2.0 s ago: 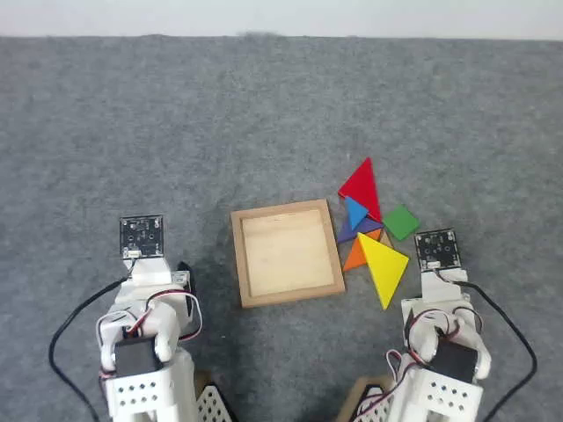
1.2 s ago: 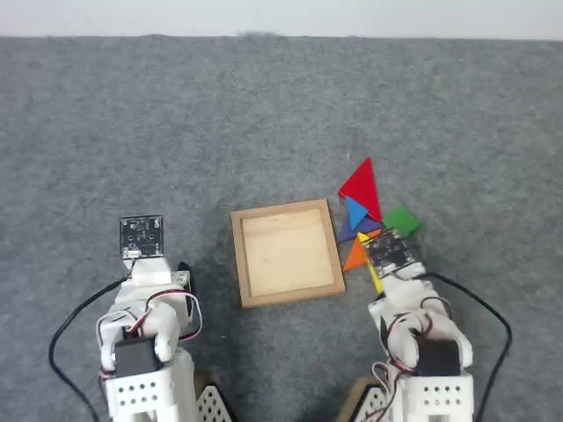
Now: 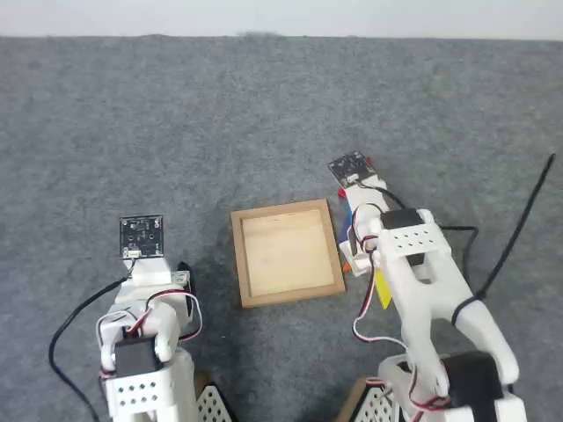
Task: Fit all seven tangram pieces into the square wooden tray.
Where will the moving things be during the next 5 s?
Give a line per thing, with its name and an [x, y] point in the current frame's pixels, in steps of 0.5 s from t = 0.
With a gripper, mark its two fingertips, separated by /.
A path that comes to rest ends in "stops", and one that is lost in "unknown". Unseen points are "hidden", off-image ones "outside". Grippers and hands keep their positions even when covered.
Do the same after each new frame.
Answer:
large yellow triangle: [384, 266] [384, 266] [382, 258] [372, 236] [371, 237] [377, 256] [384, 279] [392, 302] [392, 302] [391, 303] [390, 306]
small blue triangle: [355, 212] [355, 212] [355, 212] [348, 195] hidden hidden hidden [350, 192] stops
orange parallelogram: [362, 250] [362, 250] [362, 250] [362, 250] [362, 250] [361, 254] [361, 260] [361, 266] stops
right gripper: [363, 244]/[383, 236] [372, 266]/[398, 258] [376, 260]/[396, 254] [376, 248]/[392, 243] [360, 235]/[375, 228] [361, 232]/[376, 225] [365, 231]/[381, 226] [369, 230]/[385, 226] [381, 257]/[398, 253] [384, 273]/[401, 268] [381, 280]/[397, 275]

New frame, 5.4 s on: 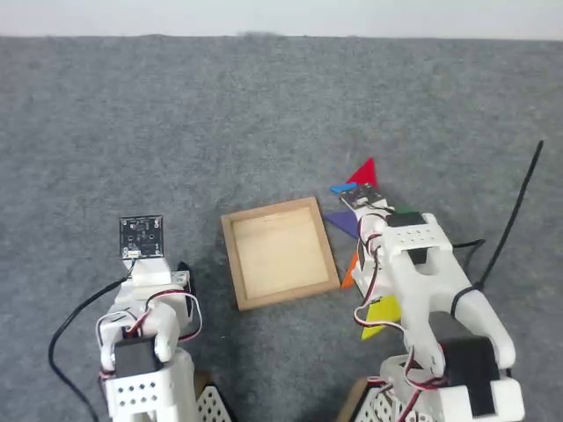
large yellow triangle: [389, 308] [389, 307] [391, 305] [397, 304] [402, 322] [403, 327] [414, 320] [433, 302] [456, 279] stops
right gripper: [379, 287]/[394, 280] [380, 286]/[394, 280] [381, 284]/[395, 278] [385, 286]/[399, 281] [416, 268]/[430, 267] [399, 289]/[413, 283] [406, 301]/[420, 294] [430, 286]/[445, 284] [460, 258]/[475, 261] [450, 269]/[475, 274] [449, 273]/[472, 279]

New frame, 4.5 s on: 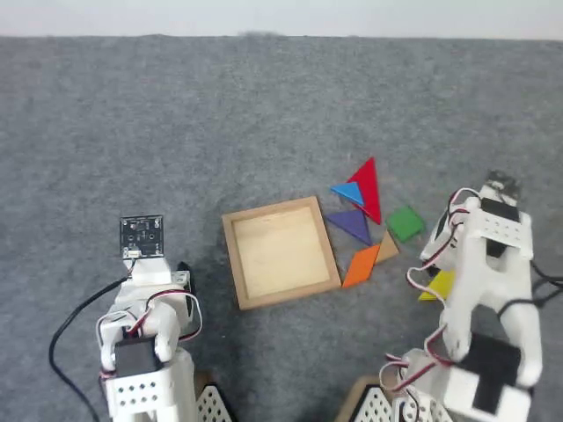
large yellow triangle: [456, 279] [456, 279] [456, 279] [455, 276] [395, 255] [334, 233] [293, 225] [279, 235] [266, 246] [262, 248] [260, 250]
right gripper: [450, 269]/[475, 274] [449, 273]/[472, 279] [447, 273]/[470, 280] [451, 273]/[460, 278] [391, 250]/[400, 251] [331, 227]/[339, 224] [290, 215]/[298, 211] [278, 221]/[287, 216] [265, 227]/[277, 222] [282, 226]/[294, 221] [305, 219]/[318, 214]

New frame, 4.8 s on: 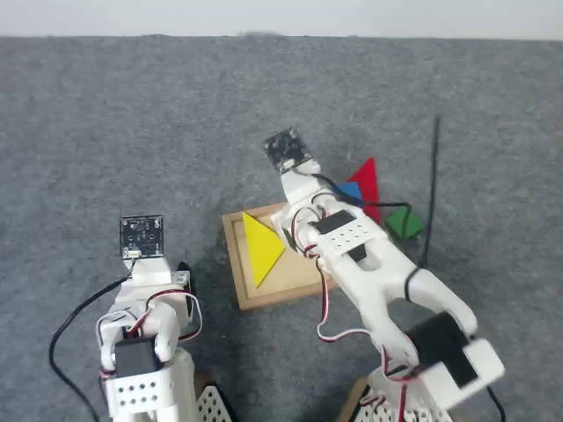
large yellow triangle: [261, 248] [258, 253] [254, 257] [251, 261] stops
large red triangle: [365, 191] [365, 191] [365, 191] [365, 191] [365, 191] [365, 191] [365, 190] [364, 189] [363, 188] [368, 188] [369, 180]
small blue triangle: [350, 192] [350, 192] [350, 192] [349, 195] [345, 207] [345, 207] [347, 207] [350, 210] [353, 215] [351, 219] [346, 222]
right gripper: [296, 225]/[309, 220] [317, 209]/[331, 204] [338, 192]/[354, 189] [354, 182]/[373, 179] [353, 191]/[375, 188] [353, 194]/[375, 189] [349, 192]/[372, 186] [348, 194]/[370, 187] [350, 200]/[370, 192] [363, 193]/[373, 190] [365, 180]/[373, 178]

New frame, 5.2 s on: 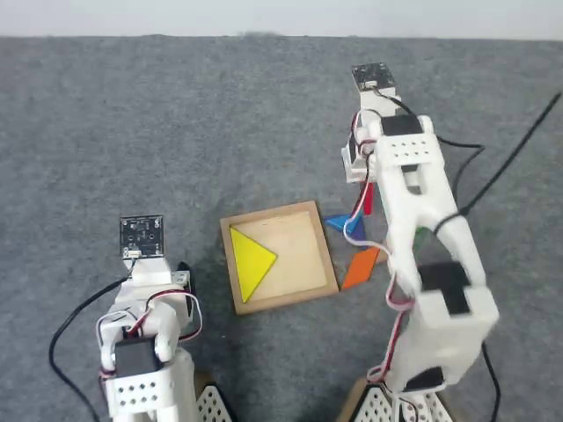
large red triangle: [369, 175] [324, 195] [279, 216] [263, 229] [268, 233] [285, 223] [300, 218] [279, 224] [267, 228] [267, 232] [268, 234]
right gripper: [364, 173]/[373, 171] [322, 195]/[331, 194] [281, 216]/[289, 216] [266, 228]/[274, 228] [269, 228]/[278, 228] [287, 222]/[296, 222] [301, 218]/[310, 220] [281, 222]/[290, 225] [271, 225]/[280, 228] [271, 228]/[284, 232] [273, 229]/[290, 234]

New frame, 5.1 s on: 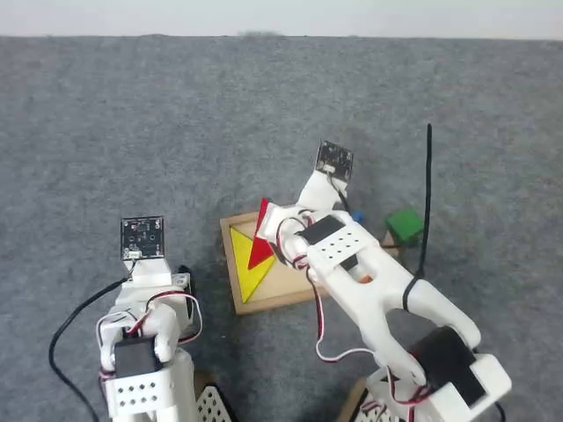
large red triangle: [268, 234] [268, 234] [268, 234] [272, 234] [276, 235] [280, 236] [286, 235] [295, 236] [296, 236] [296, 236] [289, 226]
right gripper: [274, 229]/[290, 234] [311, 209]/[325, 211] [268, 241]/[275, 231] [277, 233]/[284, 224] [285, 225]/[292, 217] [293, 217]/[300, 210] [300, 215]/[307, 208] [309, 210]/[316, 203] [315, 260]/[322, 253] [311, 267]/[318, 260] [296, 251]/[304, 244]

